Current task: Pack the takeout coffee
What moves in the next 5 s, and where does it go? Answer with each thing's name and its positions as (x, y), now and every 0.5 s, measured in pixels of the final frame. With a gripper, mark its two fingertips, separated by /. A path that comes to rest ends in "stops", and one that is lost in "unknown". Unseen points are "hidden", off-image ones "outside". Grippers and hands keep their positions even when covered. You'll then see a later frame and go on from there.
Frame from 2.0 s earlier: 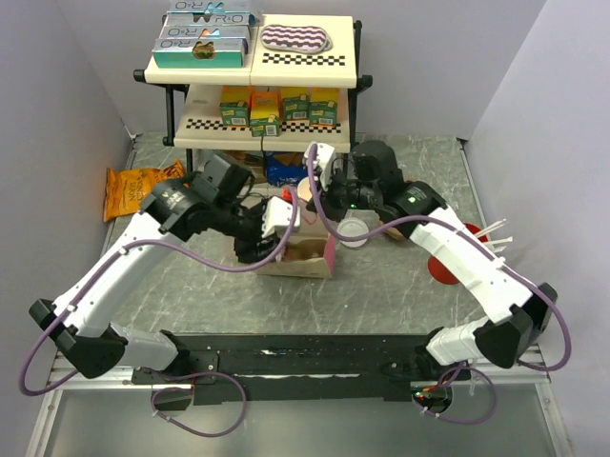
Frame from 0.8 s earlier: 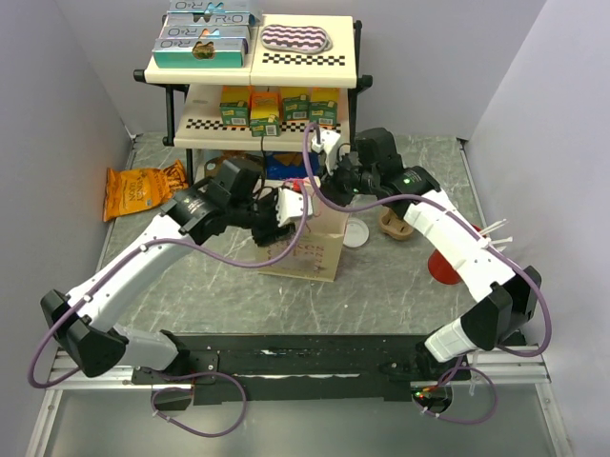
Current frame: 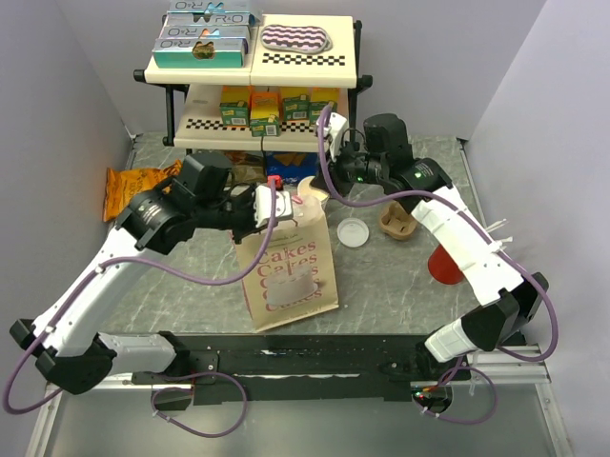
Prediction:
paper bag with pink handles: (287, 262) (280, 264) (278, 274) (279, 262) (277, 256) (276, 267) (283, 264) (286, 264) (288, 276) (288, 272) (288, 254)
coffee cup with white lid: hidden hidden hidden hidden (256, 263) (255, 282) (262, 278) (265, 273) (266, 278) (266, 275) (266, 261)
brown cardboard cup carrier: hidden hidden hidden hidden (282, 270) (284, 277) (292, 270) (293, 268) (295, 271) (293, 270) (291, 266)
robot's left gripper: (277, 224)/(277, 224) (275, 230)/(275, 230) (269, 229)/(271, 243) (234, 221)/(243, 265) (204, 215)/(227, 252) (170, 184)/(210, 204) (170, 175)/(210, 190) (168, 174)/(208, 190) (174, 173)/(213, 191) (177, 173)/(214, 191) (207, 185)/(229, 219)
robot's right gripper: (310, 184)/(316, 175) (293, 205)/(301, 185) (286, 223)/(291, 208) (290, 225)/(290, 225) (274, 228)/(274, 228) (274, 237)/(274, 237) (280, 231)/(280, 231) (276, 236)/(276, 236) (280, 252)/(280, 252) (283, 254)/(283, 254) (286, 222)/(286, 222)

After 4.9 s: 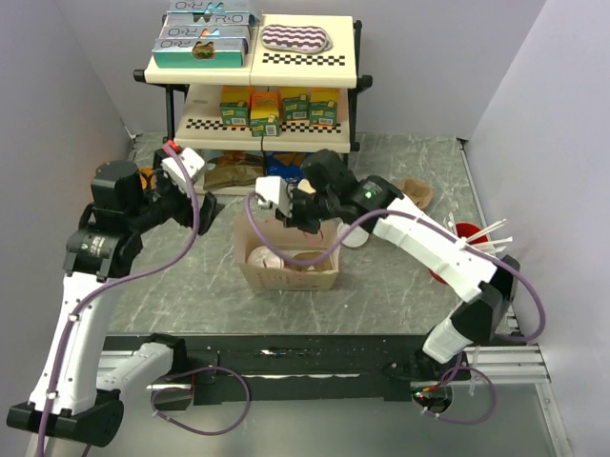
paper bag with pink handles: (287, 254) (291, 253) (292, 253) (289, 243) (283, 220) (281, 214) (278, 233) (276, 233) (274, 231) (272, 245) (268, 270)
coffee cup with white lid: (265, 262) (269, 256) hidden hidden hidden hidden hidden hidden hidden hidden (247, 270)
brown cardboard cup carrier: (291, 266) hidden hidden hidden hidden hidden hidden hidden hidden hidden (277, 266)
robot's left gripper: (194, 177)/(224, 205) (242, 222)/(247, 255) (273, 232)/(274, 254) (279, 240)/(279, 240) (271, 203)/(271, 203) (269, 204)/(269, 204) (253, 228)/(260, 266) (253, 205)/(263, 245) (194, 169)/(224, 204) (170, 164)/(209, 187) (174, 170)/(212, 190)
robot's right gripper: (285, 225)/(285, 225) (286, 223)/(286, 223) (291, 221)/(291, 221) (285, 211)/(285, 211) (277, 170)/(277, 170) (277, 172)/(277, 172) (274, 216)/(284, 188) (275, 208)/(286, 180) (288, 192)/(289, 189) (284, 211)/(284, 211) (286, 244)/(286, 244)

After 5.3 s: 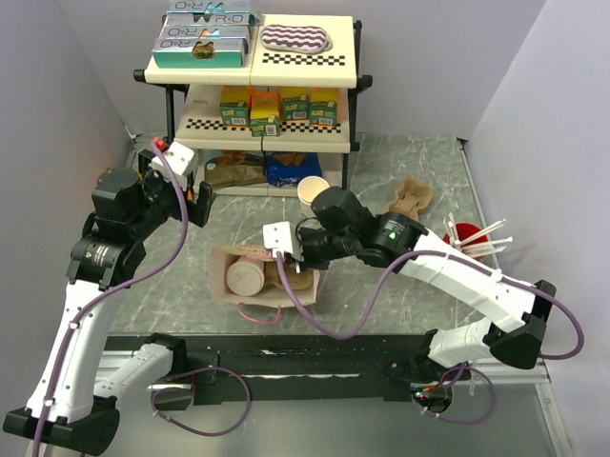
paper bag with pink handles: (264, 277) (264, 276) (266, 256) (271, 242) stops
coffee cup with white lid: (246, 276) (246, 275) (249, 260) (253, 251) stops
robot's left gripper: (178, 173)/(215, 193) (184, 174)/(220, 192) (188, 169)/(223, 188) (193, 165)/(227, 185) (192, 170)/(226, 191) (192, 174)/(226, 195) (201, 173)/(232, 196) (210, 180)/(239, 203) stops
robot's right gripper: (287, 260)/(287, 260) (291, 258)/(291, 258) (294, 235)/(295, 226) (329, 220)/(342, 191) (439, 219)/(454, 214) (498, 223)/(519, 224) (496, 219)/(517, 222) (497, 218)/(512, 220) (498, 213)/(510, 216) (500, 212)/(512, 215) (496, 219)/(510, 223)

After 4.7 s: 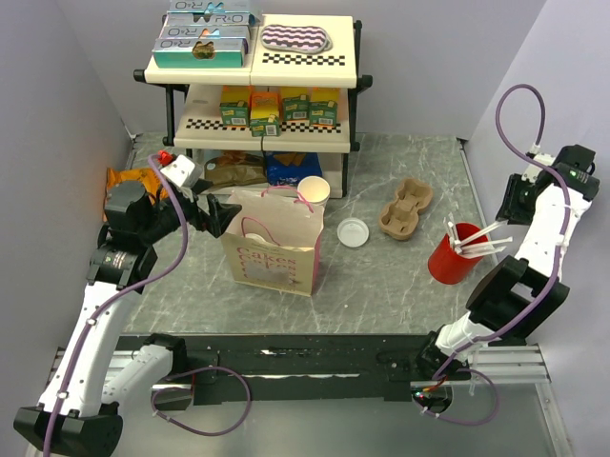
white wrapped straw: (476, 236) (476, 236) (476, 236) (476, 236) (476, 236) (477, 219) (479, 177) (354, 198) (312, 207) hidden hidden
robot's left gripper: (212, 183)/(240, 205) (212, 183)/(240, 206) (213, 181)/(241, 205) (211, 181)/(239, 203) (212, 181)/(240, 203) (211, 179)/(239, 201) (204, 148)/(235, 173) (189, 155)/(224, 177) (183, 152)/(218, 176) (178, 149)/(216, 169) unknown
robot's right gripper: (497, 219)/(508, 222) (493, 216)/(512, 220) (481, 243)/(499, 240) (476, 242)/(488, 238) (485, 249)/(491, 247) (506, 221)/(506, 221) (503, 193)/(503, 193) (402, 201)/(402, 201) (350, 200)/(350, 199) (346, 158)/(374, 135) unknown

